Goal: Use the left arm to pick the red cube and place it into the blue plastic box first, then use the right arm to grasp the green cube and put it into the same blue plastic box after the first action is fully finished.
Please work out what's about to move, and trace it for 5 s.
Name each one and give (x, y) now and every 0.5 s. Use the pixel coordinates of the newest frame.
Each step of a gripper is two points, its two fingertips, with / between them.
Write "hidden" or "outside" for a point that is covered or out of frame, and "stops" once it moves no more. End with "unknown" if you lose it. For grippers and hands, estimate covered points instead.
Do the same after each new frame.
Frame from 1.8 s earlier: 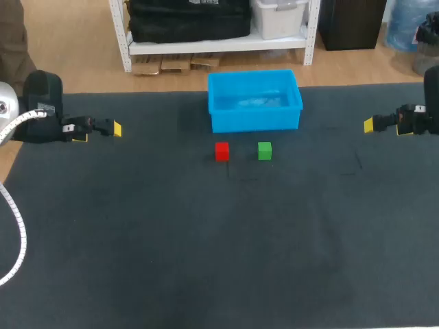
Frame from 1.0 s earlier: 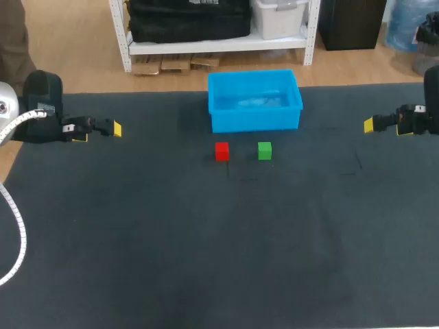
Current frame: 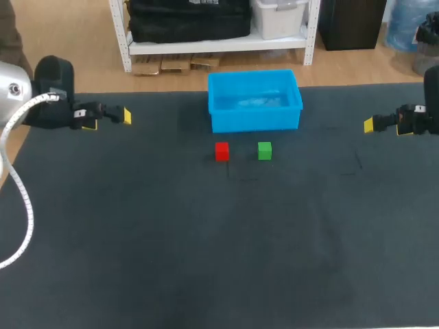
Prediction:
left gripper: (97, 126)/(131, 119) (115, 119)/(150, 113) (133, 111)/(169, 107) (151, 104)/(188, 101) (163, 102)/(202, 99) (175, 100)/(216, 97) (184, 100)/(226, 97) (189, 103)/(232, 99) (195, 109)/(237, 104) (198, 116)/(240, 114) (199, 122)/(240, 122)

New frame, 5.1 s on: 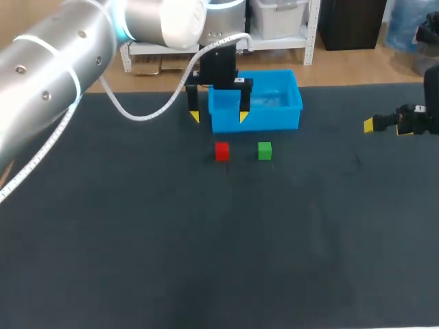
red cube: (222, 151) (222, 151) (222, 151) (222, 151) (222, 151) (222, 151) (222, 151) (221, 152) (221, 144) (221, 133) (219, 123)
left gripper: (199, 123)/(240, 123) (199, 131)/(240, 131) (200, 139)/(239, 138) (199, 147)/(238, 145) (200, 154)/(238, 152) (201, 159)/(239, 157) (212, 160)/(231, 159) (213, 161)/(229, 160) (214, 153)/(229, 152) (214, 142)/(229, 141) (212, 132)/(227, 131)

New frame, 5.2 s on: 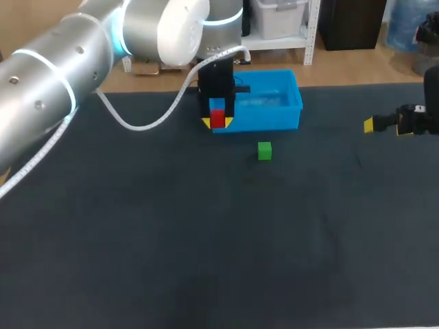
red cube: (217, 119) (216, 102) (217, 90) (222, 76) (230, 63) (233, 58) (233, 56) (234, 57) (235, 60) (233, 67) (230, 76)
left gripper: (210, 129)/(226, 127) (209, 112)/(224, 112) (210, 100)/(225, 99) (215, 86)/(232, 86) (223, 73)/(240, 73) (227, 68)/(244, 67) (228, 66)/(244, 64) (229, 67)/(246, 66) (230, 70)/(247, 68) (229, 77)/(245, 75) (226, 86)/(241, 84)

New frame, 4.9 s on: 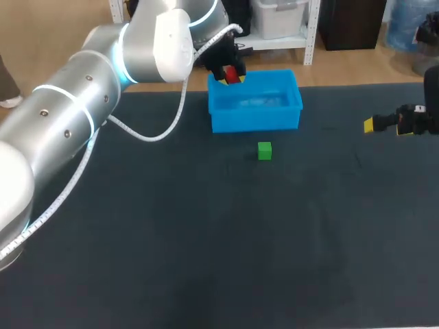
red cube: (231, 74) (227, 83) (231, 92) (237, 100) stops
left gripper: (227, 84)/(242, 82) (223, 93)/(238, 91) (217, 91)/(240, 87) (210, 86)/(244, 81) (207, 73)/(244, 67) (199, 66)/(236, 61) (185, 66)/(223, 63) (173, 72)/(209, 69) (165, 82)/(200, 81) (161, 93)/(193, 94) (157, 103)/(188, 104)

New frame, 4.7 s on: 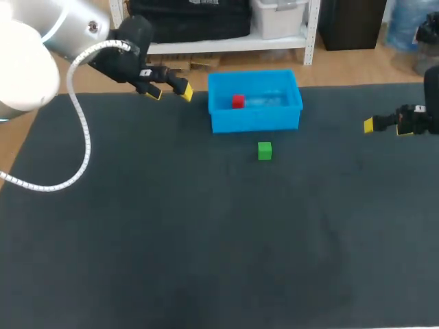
left gripper: (159, 98)/(190, 99) (156, 106)/(186, 107) (153, 112)/(183, 113) stops
right gripper: (364, 127)/(397, 132) (364, 127)/(397, 132) (361, 127)/(394, 131) (344, 123)/(378, 128) (326, 120)/(361, 125) (304, 117)/(341, 119) (287, 108)/(327, 109) (274, 105)/(315, 103) (267, 103)/(308, 100) (259, 102)/(302, 98) (251, 101)/(295, 97)

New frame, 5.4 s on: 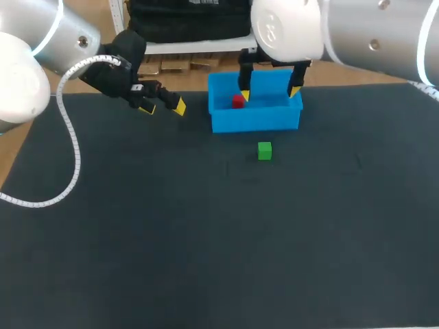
right gripper: (248, 101)/(290, 97) (244, 108)/(286, 104) (244, 118)/(285, 115) (244, 130)/(284, 127) (243, 145)/(282, 142) (244, 151)/(283, 147) (245, 155)/(283, 150) (245, 158)/(283, 154) (246, 161)/(283, 156) (247, 163)/(280, 159) (256, 162)/(271, 160)

